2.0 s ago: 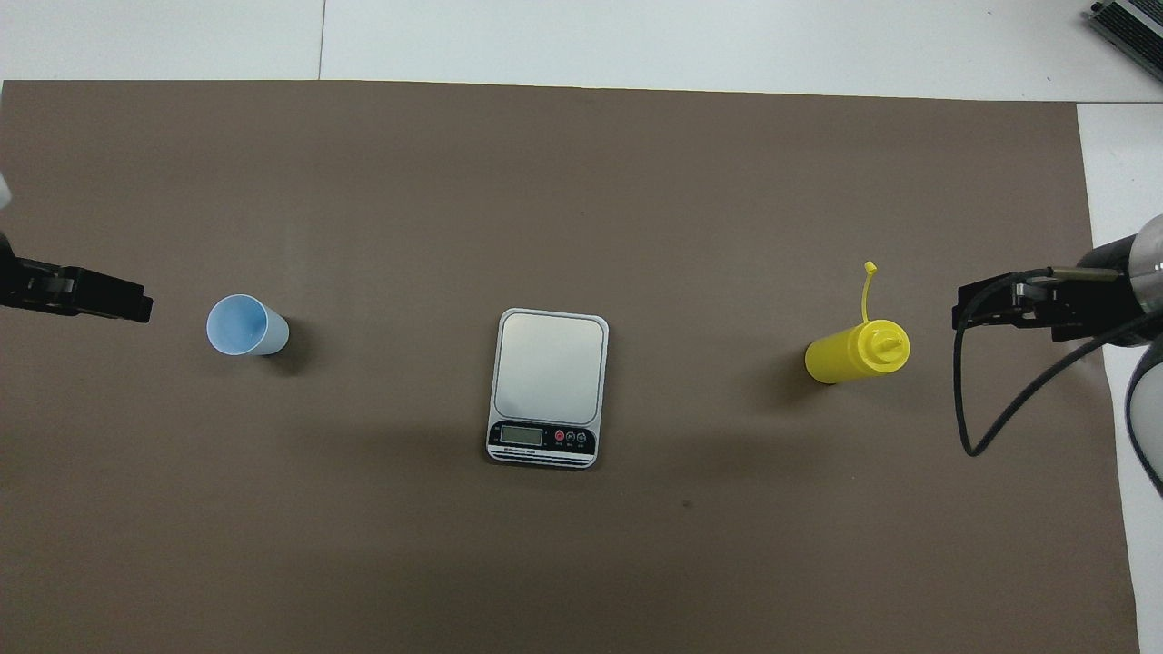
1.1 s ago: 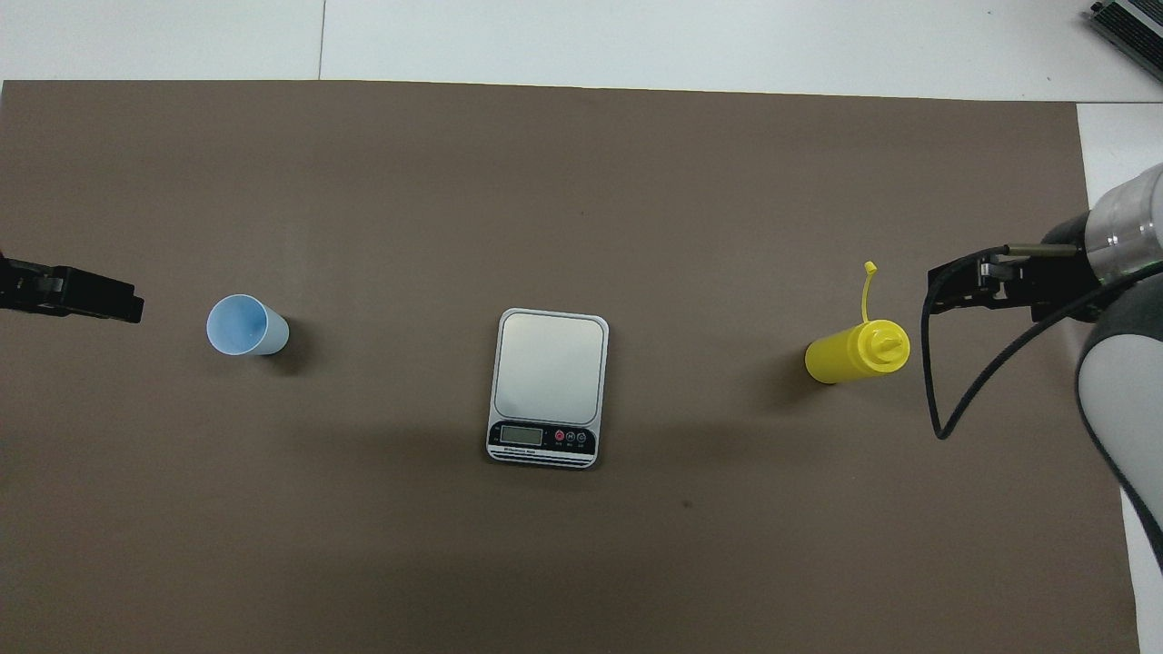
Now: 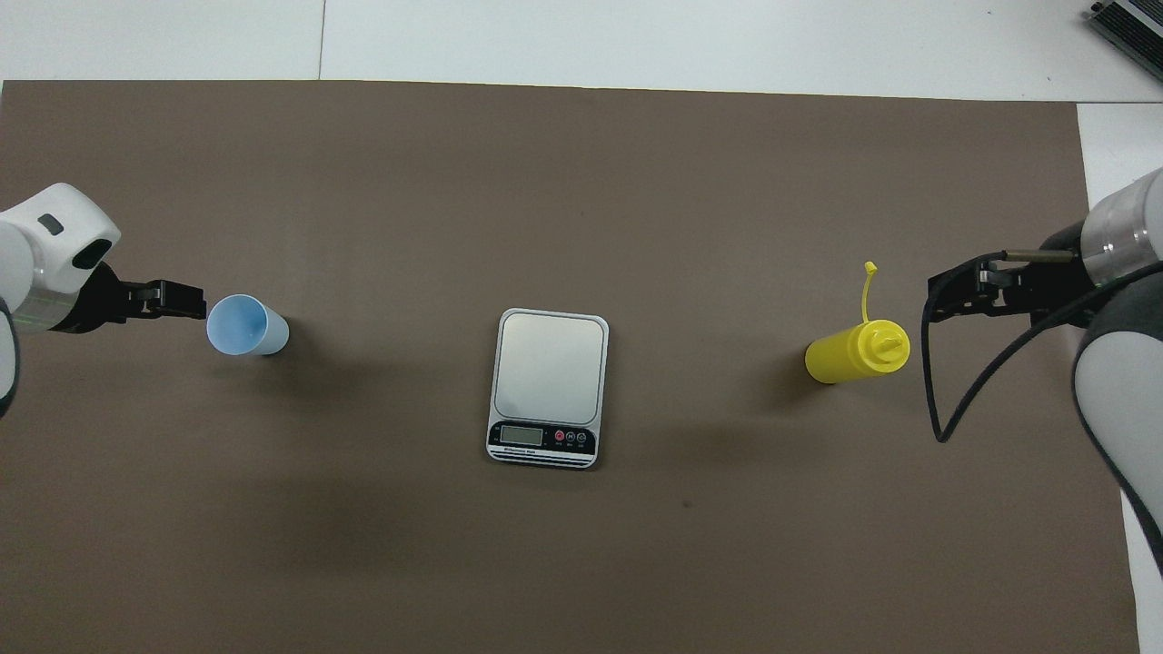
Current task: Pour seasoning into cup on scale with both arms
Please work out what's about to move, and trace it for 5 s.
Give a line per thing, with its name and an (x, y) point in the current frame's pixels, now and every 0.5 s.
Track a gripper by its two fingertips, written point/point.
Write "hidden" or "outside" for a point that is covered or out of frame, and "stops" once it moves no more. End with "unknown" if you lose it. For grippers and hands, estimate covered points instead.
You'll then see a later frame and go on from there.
blue cup: (247, 325) (247, 325) (247, 325) (247, 325) (267, 290) (344, 295) (494, 332) (543, 346) (544, 354) stops
robot's left gripper: (173, 308)/(91, 312) (207, 330)/(134, 341) (221, 337)/(176, 347) (203, 333)/(200, 334) (203, 290)/(201, 291) (374, 306)/(371, 306) (504, 350)/(502, 350) (511, 350)/(509, 350) (509, 359)/(507, 359) (520, 355)/(490, 358) (472, 311)/(391, 319)

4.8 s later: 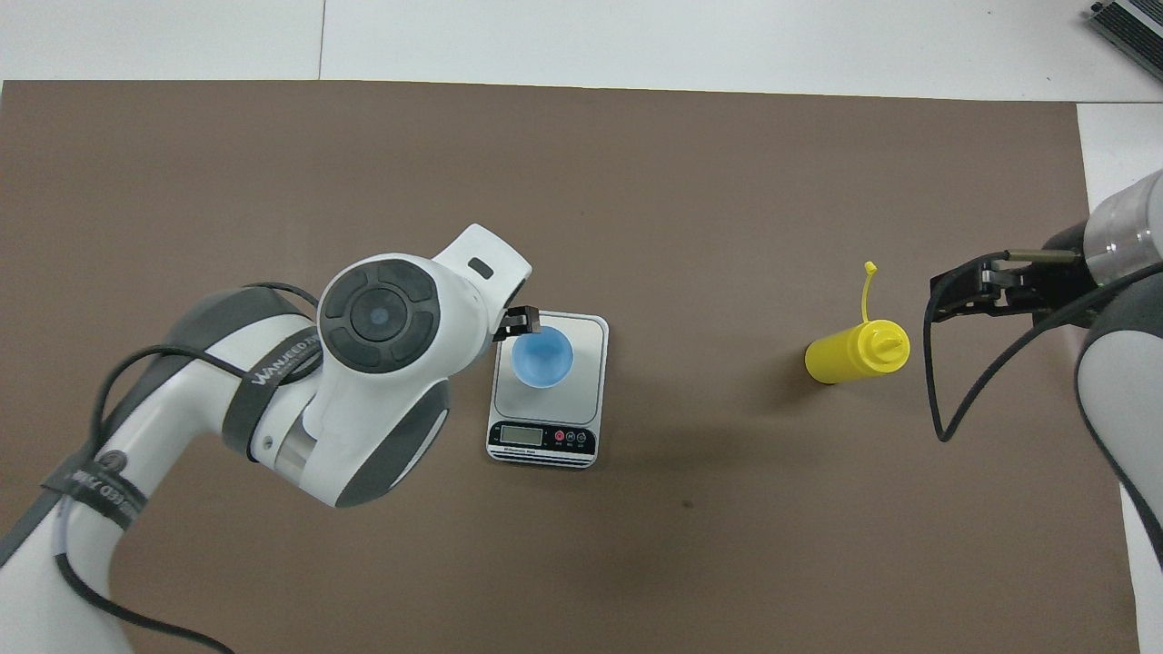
yellow squeeze bottle: (858, 352) (858, 352) (858, 352) (858, 352) (858, 352) (858, 352) (858, 352) (858, 352) (814, 333) (712, 318) (653, 320)
robot's left gripper: (506, 327)/(434, 336) (375, 302)/(283, 303) (216, 300)/(112, 289) (156, 297)/(46, 285) (146, 301)/(37, 290) stops
robot's right gripper: (1034, 319)/(938, 311) (1035, 319)/(939, 310) (1069, 301)/(974, 284) (1036, 320)/(971, 253) (1018, 347)/(984, 272) (948, 370)/(920, 302) (900, 383)/(880, 318) (860, 396)/(841, 332) (801, 368)/(790, 327) (702, 344)/(697, 305) (680, 324)/(669, 288)

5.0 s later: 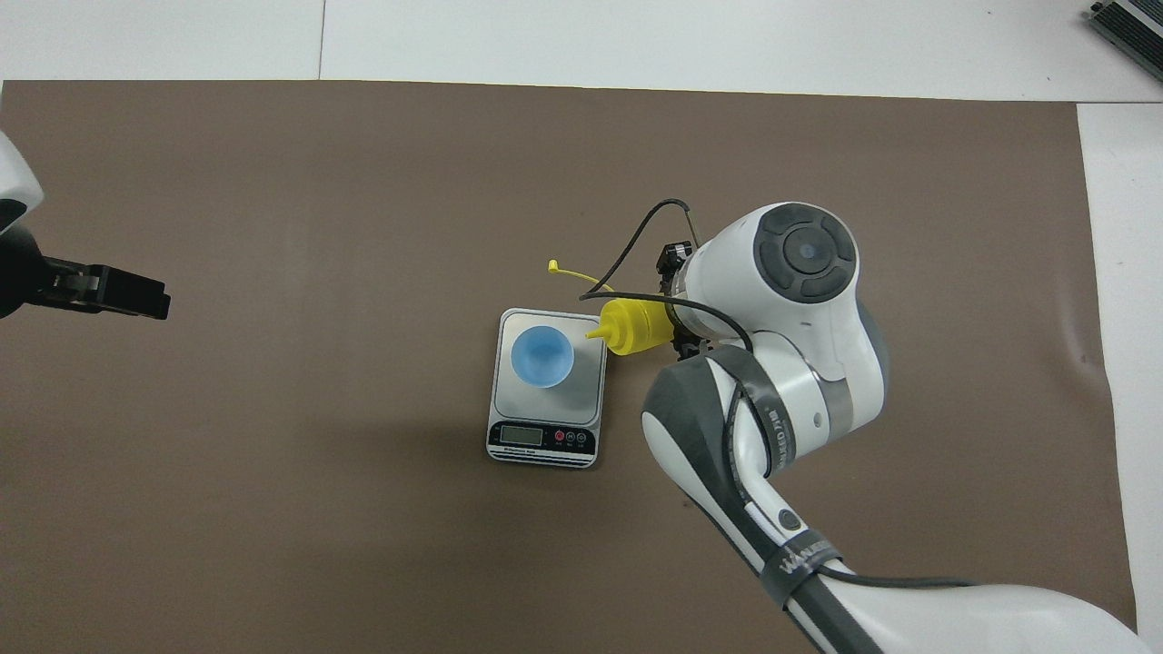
yellow squeeze bottle: (652, 323) (663, 271) (655, 238) (626, 243) (606, 258) (602, 256) (607, 253) (617, 260) (655, 277) (740, 302) (836, 356)
robot's right gripper: (679, 327)/(668, 291) (684, 282)/(665, 249) (675, 241)/(651, 210) (639, 247)/(607, 223) (622, 259)/(588, 240) (620, 250)/(586, 229) (621, 262)/(600, 227) (628, 283)/(627, 241) (690, 307)/(690, 267) (772, 340)/(766, 301) (817, 377)/(810, 340)

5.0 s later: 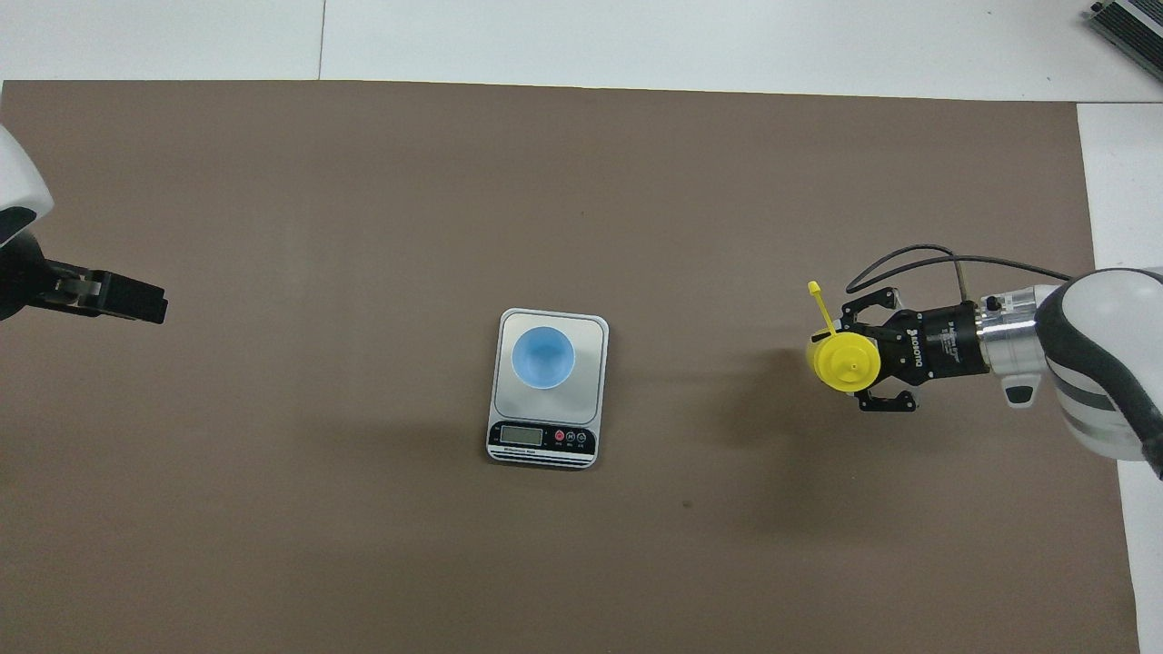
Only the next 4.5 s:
yellow squeeze bottle: (843, 360) (856, 376) (875, 365) stops
robot's right gripper: (819, 380)/(812, 343) (841, 401)/(834, 363) (912, 397)/(889, 333) (988, 398)/(944, 342) (980, 367)/(912, 326) (989, 321)/(901, 293) (1022, 316)/(925, 294) (1034, 312)/(936, 298) stops

